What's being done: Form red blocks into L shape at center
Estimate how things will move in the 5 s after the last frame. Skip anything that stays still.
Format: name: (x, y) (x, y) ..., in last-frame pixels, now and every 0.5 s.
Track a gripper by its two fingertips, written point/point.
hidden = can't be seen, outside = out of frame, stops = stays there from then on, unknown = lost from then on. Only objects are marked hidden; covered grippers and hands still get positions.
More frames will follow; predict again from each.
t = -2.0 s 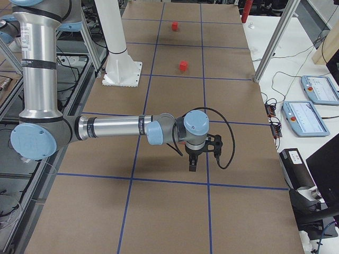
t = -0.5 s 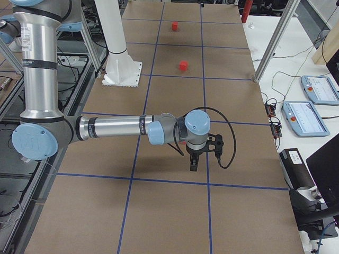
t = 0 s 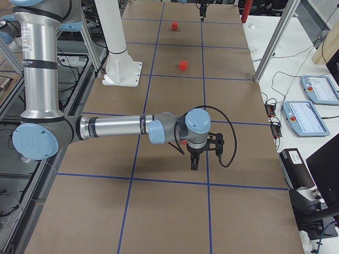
red block: (183, 66) (183, 66) (183, 66) (183, 66) (183, 66) (183, 66) (183, 66) (187, 65) (191, 68) (194, 71) (194, 72)
robot's left gripper: (204, 17)/(202, 21) (196, 35)/(194, 40) (190, 49)/(187, 54) (189, 55)/(187, 61) (187, 59)/(184, 65) (185, 61)/(182, 67) (184, 63)/(181, 68) (187, 64)/(185, 68) (193, 68)/(192, 72) (194, 69)/(193, 74) (194, 71)/(194, 76)

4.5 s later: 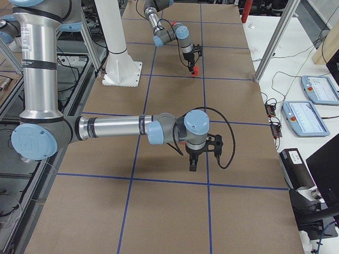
robot's left gripper: (194, 69)/(193, 74) (194, 71)/(194, 76) (194, 72)/(193, 77) (194, 71)/(193, 77) (198, 65)/(198, 72) (209, 51)/(210, 57) (208, 30)/(208, 36) (203, 24)/(202, 29) stops
robot's right gripper: (195, 149)/(193, 167) (195, 149)/(193, 167) (195, 149)/(193, 167) (195, 148)/(194, 166) (196, 138)/(196, 156) (195, 129)/(197, 146) (195, 120)/(198, 135) (194, 118)/(197, 131) (189, 123)/(194, 134) (185, 130)/(194, 140) (183, 131)/(192, 141)

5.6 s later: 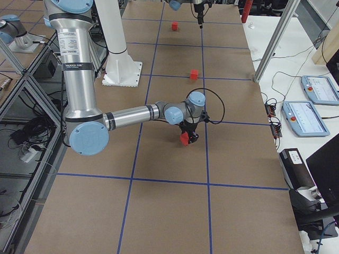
red block: (186, 138) (186, 136) (187, 108) (187, 77) (183, 68) (185, 69) (186, 71) (187, 73) (188, 74) stops
robot's right gripper: (182, 134)/(190, 143) (185, 128)/(190, 134) (193, 97)/(197, 103) (185, 74)/(187, 80) (182, 65)/(183, 70) (181, 64)/(182, 69) (184, 68)/(184, 72) (186, 70)/(187, 74) (188, 71)/(188, 75) stops

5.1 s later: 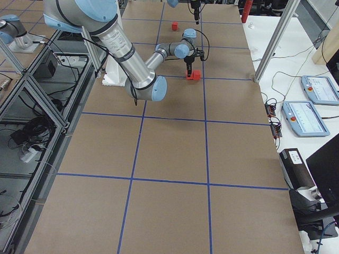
robot's left gripper: (198, 19)/(197, 24) (198, 19)/(197, 24) (197, 18)/(196, 23) (187, 15)/(186, 19) (180, 12)/(179, 17) (179, 13)/(179, 17) (178, 16)/(177, 20) (176, 19)/(175, 23) (175, 21)/(174, 26) (176, 22)/(174, 27) (176, 24)/(174, 27)
robot's right gripper: (188, 72)/(189, 77) (188, 69)/(189, 77) (192, 66)/(193, 75) (203, 67)/(204, 76) (208, 73)/(208, 82) (207, 76)/(208, 85) stops

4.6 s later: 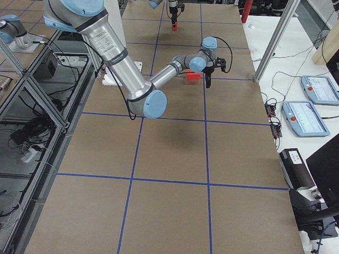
red block: (174, 26) (175, 25) (177, 24) (186, 27) (195, 32) (198, 44) (200, 54) (199, 59) (198, 64) (198, 67) (198, 69)
robot's left gripper: (176, 22)/(174, 27) (176, 24)/(175, 27) (179, 22)/(178, 25) (187, 23)/(188, 26) (195, 32)/(199, 34) (196, 43)/(202, 45) (198, 55)/(204, 57) (198, 61)/(204, 61) (195, 65)/(201, 65) (194, 66)/(201, 67) (194, 68)/(200, 69)
robot's right gripper: (207, 77)/(208, 87) (207, 78)/(208, 88) (207, 77)/(208, 87) (208, 83)/(210, 93) (211, 95)/(214, 106) (211, 103)/(215, 115) (209, 106)/(213, 118) (208, 104)/(212, 116) stops

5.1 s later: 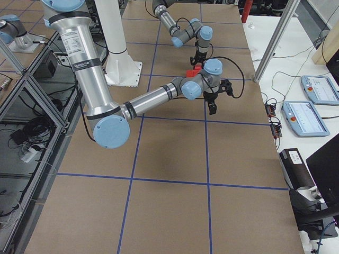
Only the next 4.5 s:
robot's left gripper: (194, 68)/(200, 69) (193, 69)/(199, 70) (192, 69)/(200, 69) (191, 67)/(202, 68) (194, 59)/(205, 60) (202, 47)/(212, 51) (214, 31)/(219, 38) (212, 15)/(213, 21) (206, 1)/(204, 6) outside/(196, 5)
robot's right gripper: (207, 101)/(211, 114) (207, 101)/(211, 113) (207, 100)/(211, 113) (207, 100)/(212, 112) (209, 99)/(213, 112) (211, 101)/(216, 113) (216, 111)/(220, 123) (214, 123)/(218, 137) (204, 139)/(206, 156) (198, 147)/(201, 164)

